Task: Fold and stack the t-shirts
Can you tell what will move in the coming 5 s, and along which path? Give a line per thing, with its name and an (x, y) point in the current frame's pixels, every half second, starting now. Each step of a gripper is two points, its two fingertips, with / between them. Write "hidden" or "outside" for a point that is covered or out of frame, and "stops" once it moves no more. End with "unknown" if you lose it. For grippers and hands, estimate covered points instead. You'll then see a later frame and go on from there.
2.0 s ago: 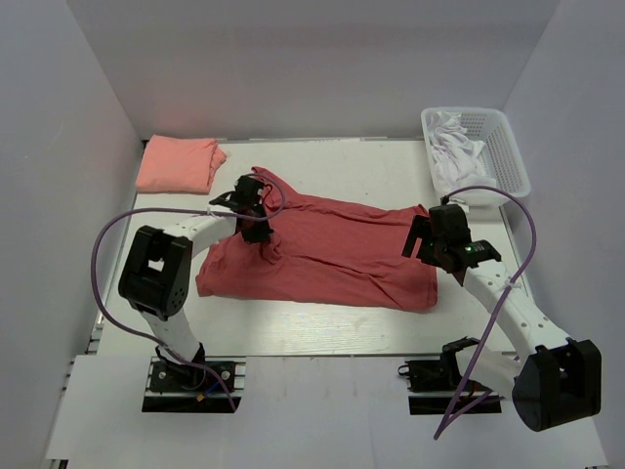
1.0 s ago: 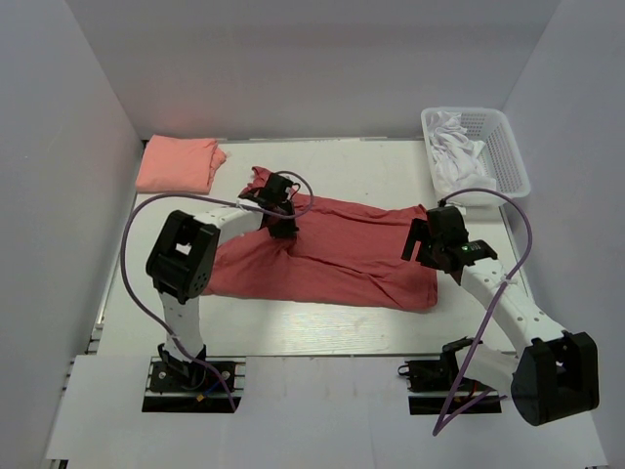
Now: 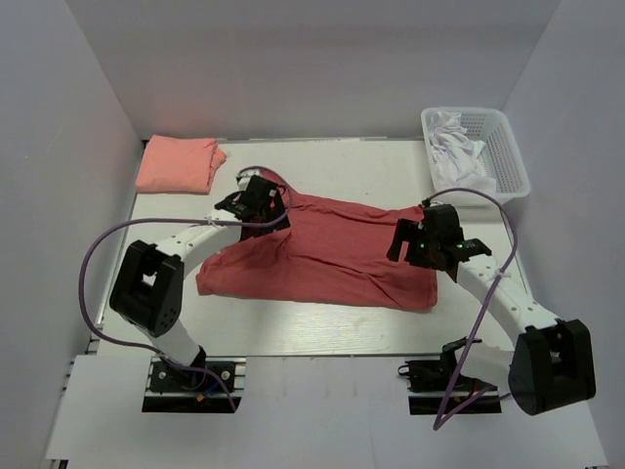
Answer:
red t-shirt: (317, 252) (311, 257) (302, 265) stops
robot's left gripper: (252, 232)/(282, 224) (233, 276)/(262, 264) (220, 281)/(249, 266) (223, 215)/(250, 202) (213, 191)/(238, 180) (233, 188)/(233, 188) (229, 190)/(229, 190) (226, 183)/(226, 183) (228, 185)/(228, 185) (228, 187)/(228, 187) (220, 185)/(220, 185)
robot's right gripper: (388, 254)/(417, 260) (380, 275)/(407, 280) (373, 278)/(399, 281) (377, 230)/(405, 234) (377, 233)/(406, 238) (386, 238)/(415, 243) (387, 216)/(416, 222) (378, 199)/(403, 203) (387, 209)/(406, 212) (399, 205)/(399, 205) (403, 199)/(403, 199)

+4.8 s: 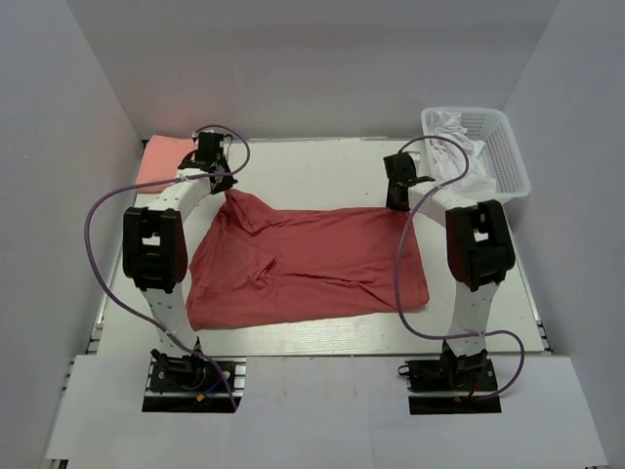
red t-shirt: (301, 266) (304, 271) (308, 275) (312, 278) (307, 279) (307, 279) (307, 279) (308, 278) (307, 273) (305, 249) (306, 242)
robot's left gripper: (226, 186)/(226, 186) (214, 218)/(214, 218) (203, 250)/(203, 250) (212, 293)/(212, 293) (206, 317)/(228, 291) (207, 286)/(229, 260) (228, 282)/(250, 260) (229, 281)/(250, 259) (227, 275)/(249, 254) (236, 223)/(258, 206) (310, 166)/(329, 154)
robot's right gripper: (400, 205)/(400, 205) (405, 201)/(405, 201) (406, 201)/(406, 201) (406, 210)/(406, 210) (414, 236)/(415, 236) (410, 231)/(440, 240) (366, 249)/(391, 251) (381, 245)/(404, 252) (395, 236)/(421, 242) (366, 255)/(390, 258) (300, 332)/(317, 316)

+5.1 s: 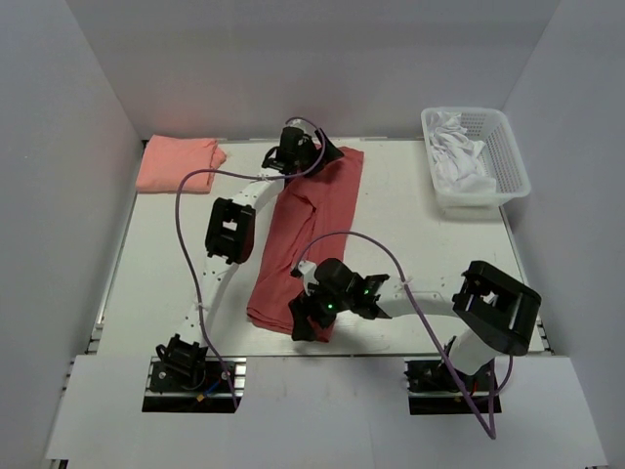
red t-shirt: (307, 242) (302, 244) (299, 245) (299, 245) (299, 245) (299, 245) (299, 244) (299, 228) (299, 210) stops
robot's left gripper: (322, 167)/(340, 156) (313, 169)/(333, 156) (273, 154)/(299, 141) (235, 286)/(262, 273) (252, 326)/(269, 316) (260, 331)/(262, 330) (262, 328)/(262, 328) (270, 277)/(270, 277) (268, 220)/(268, 220) (267, 207)/(267, 207) (267, 203)/(272, 200)
robot's right gripper: (292, 338)/(308, 320) (298, 342)/(314, 322) (307, 311)/(329, 293) (328, 325)/(354, 316) (318, 333)/(343, 328) (322, 335)/(339, 332) (332, 335)/(332, 335) (328, 285)/(328, 285) (337, 226)/(337, 226) (338, 210)/(338, 210) (333, 202)/(334, 202)

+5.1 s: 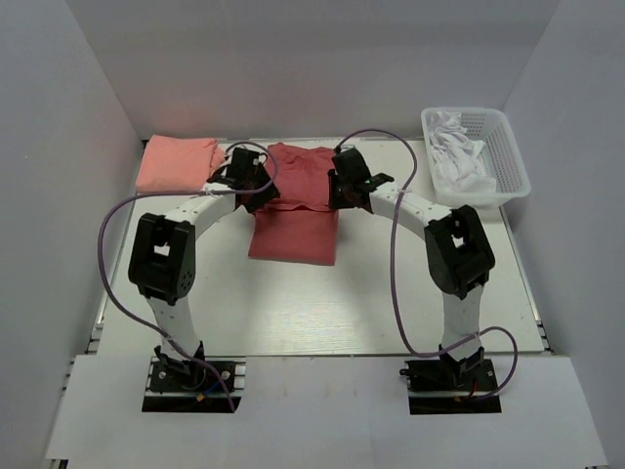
red t-shirt: (298, 205) (298, 205) (298, 205) (298, 205) (298, 205) (298, 205) (298, 205) (299, 205) (299, 214) (294, 236) (289, 256)
robot's left gripper: (263, 204)/(277, 195) (256, 178)/(277, 161) (241, 230)/(266, 217) (234, 263)/(258, 252) (234, 269)/(258, 257) (234, 262)/(258, 247) (251, 253)/(263, 247) (261, 250)/(261, 250) (261, 253)/(262, 253) (254, 248)/(254, 248) (248, 233)/(248, 233)
robot's right gripper: (330, 202)/(337, 202) (331, 174)/(358, 175) (292, 214)/(312, 204) (269, 214)/(287, 204) (286, 183)/(307, 175) (326, 219)/(350, 214) (321, 253)/(341, 251) (325, 261)/(330, 261) (335, 267)/(335, 267) (345, 259)/(345, 259) (332, 249)/(332, 249)

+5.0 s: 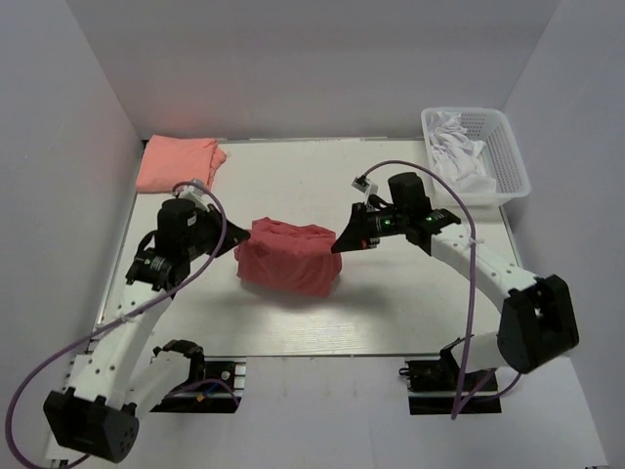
red t-shirt: (289, 257) (288, 245) (289, 233) (288, 236) (288, 236) (289, 236) (283, 226) (255, 191) (220, 154) (208, 154) (203, 154)
robot's left gripper: (247, 233)/(248, 233) (244, 207)/(244, 207) (251, 190)/(251, 190) (239, 184)/(263, 168) (241, 229)/(267, 218) (248, 233)/(270, 226) (268, 223)/(268, 223) (235, 171)/(236, 171) (205, 115)/(206, 115) (182, 123)/(183, 123) (179, 136)/(180, 136)
robot's right gripper: (331, 248)/(331, 248) (332, 220)/(332, 220) (333, 203)/(334, 204) (332, 185)/(349, 189) (327, 235)/(345, 235) (331, 243)/(350, 242) (339, 252)/(359, 250) (342, 251)/(363, 249) (340, 246)/(360, 246) (335, 238)/(356, 239) (333, 236)/(354, 237)

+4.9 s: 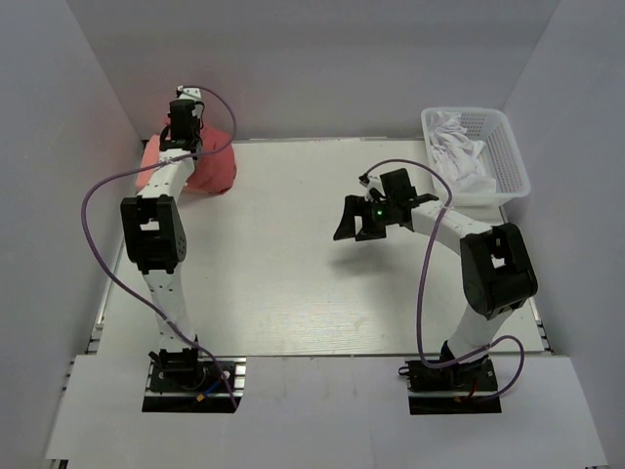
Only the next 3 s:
red t-shirt: (204, 159) (200, 137) (193, 140) (182, 147) stops
robot's left gripper: (180, 136)/(181, 136) (176, 106)/(177, 107) (174, 117)/(176, 117) (158, 119)/(188, 116) (163, 129)/(192, 123) (204, 158)/(234, 153) (251, 233)/(280, 231)
robot's right gripper: (334, 237)/(355, 238) (332, 239)/(352, 241) (333, 241)/(354, 243) (333, 241)/(353, 243) (333, 242)/(353, 244) (337, 250)/(356, 252) (358, 254)/(381, 252)

